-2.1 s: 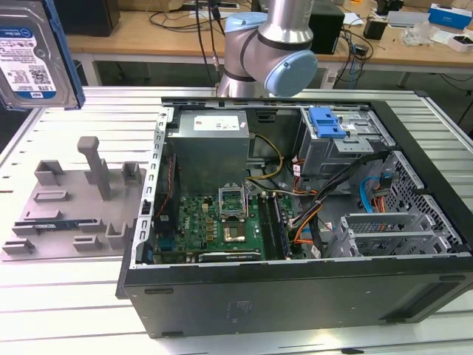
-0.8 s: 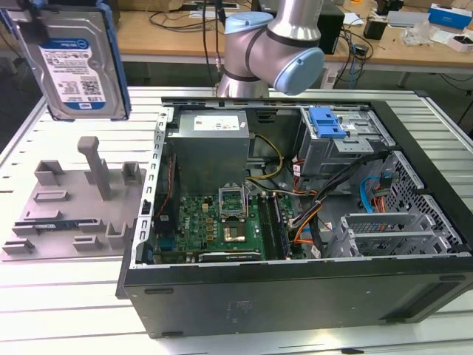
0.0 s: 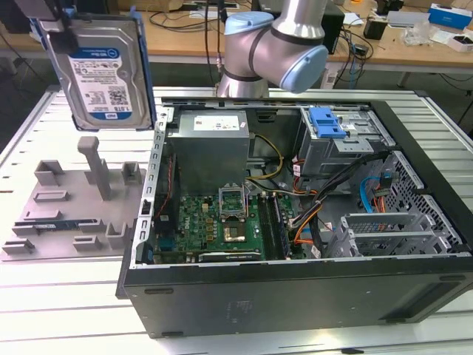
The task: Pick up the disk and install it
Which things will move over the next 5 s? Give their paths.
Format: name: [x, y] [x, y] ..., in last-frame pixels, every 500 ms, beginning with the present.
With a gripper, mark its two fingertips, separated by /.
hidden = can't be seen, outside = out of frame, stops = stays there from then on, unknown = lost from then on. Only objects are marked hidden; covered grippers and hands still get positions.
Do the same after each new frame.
hard disk in blue caddy: [98, 72] [109, 78] [124, 83] [149, 89] [178, 96] [201, 100] [230, 106] [270, 114] [297, 119] [313, 123] [314, 123]
gripper: [70, 41]/[64, 51] [80, 45]/[73, 55] [96, 51]/[90, 62] [118, 56]/[114, 67] [150, 62]/[147, 74] [171, 67]/[170, 79] [201, 73]/[201, 86] [235, 79]/[238, 93] [270, 85]/[275, 100] [289, 89]/[295, 104] [290, 89]/[296, 104]

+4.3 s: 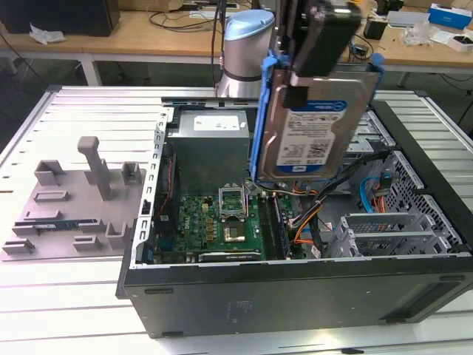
hard disk in blue caddy: [313, 123] [313, 123] [314, 123] [315, 124] [315, 124] [319, 127] [323, 130] [327, 133] [337, 139] [358, 146] [379, 151]
gripper: [286, 88]/[292, 103] [290, 89]/[296, 104] [290, 89]/[296, 104] [290, 91]/[296, 105] [289, 91]/[295, 106] [289, 90]/[294, 106] [289, 94]/[295, 110] [293, 98]/[298, 114] [311, 105]/[318, 121] [333, 112]/[342, 130] [353, 118]/[362, 135]

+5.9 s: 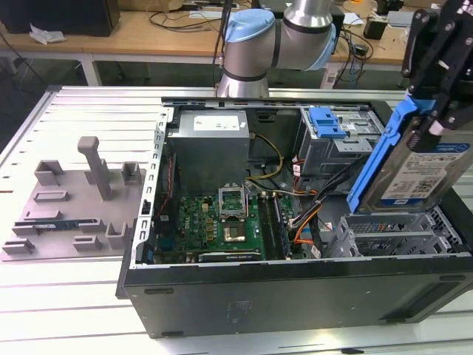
hard disk in blue caddy: [421, 158] [424, 159] [425, 161] [424, 163] [422, 167] [422, 169] [421, 171] [419, 174] [417, 178] [418, 176] [421, 173]
gripper: [402, 126]/[415, 144] [410, 129]/[424, 147] [410, 130]/[423, 147] [408, 133]/[421, 151] [407, 136]/[420, 154] [407, 139]/[420, 157] [406, 141]/[419, 159] [404, 145]/[417, 163] [403, 148]/[415, 166] [401, 152]/[413, 170] [400, 154]/[411, 172]

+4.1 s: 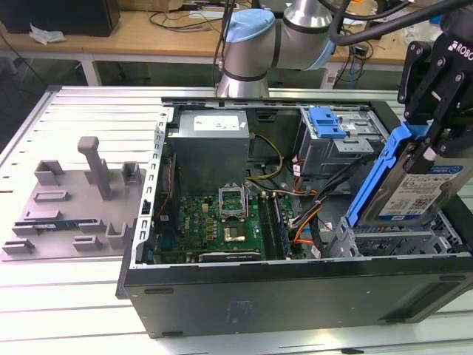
hard disk in blue caddy: [416, 178] [419, 175] [422, 173] [424, 171] [424, 170] [425, 169] [425, 169] [426, 169] [425, 171] [423, 175] [421, 178]
gripper: [403, 149]/[415, 167] [400, 153]/[412, 171] [401, 153]/[412, 171] [410, 139]/[423, 157] [411, 139]/[424, 157] [410, 140]/[423, 157] [409, 139]/[423, 157] [410, 139]/[423, 157] [410, 140]/[424, 158] [410, 143]/[424, 161] [408, 147]/[421, 165]

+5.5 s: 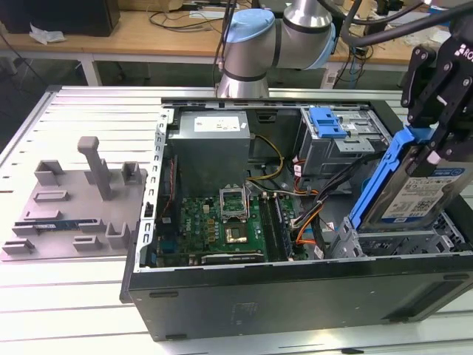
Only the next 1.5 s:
hard disk in blue caddy: [419, 181] [416, 187] [412, 193] [409, 198]
gripper: [405, 153]/[417, 171] [401, 159]/[413, 177] [397, 166]/[408, 184] [392, 173]/[404, 191]

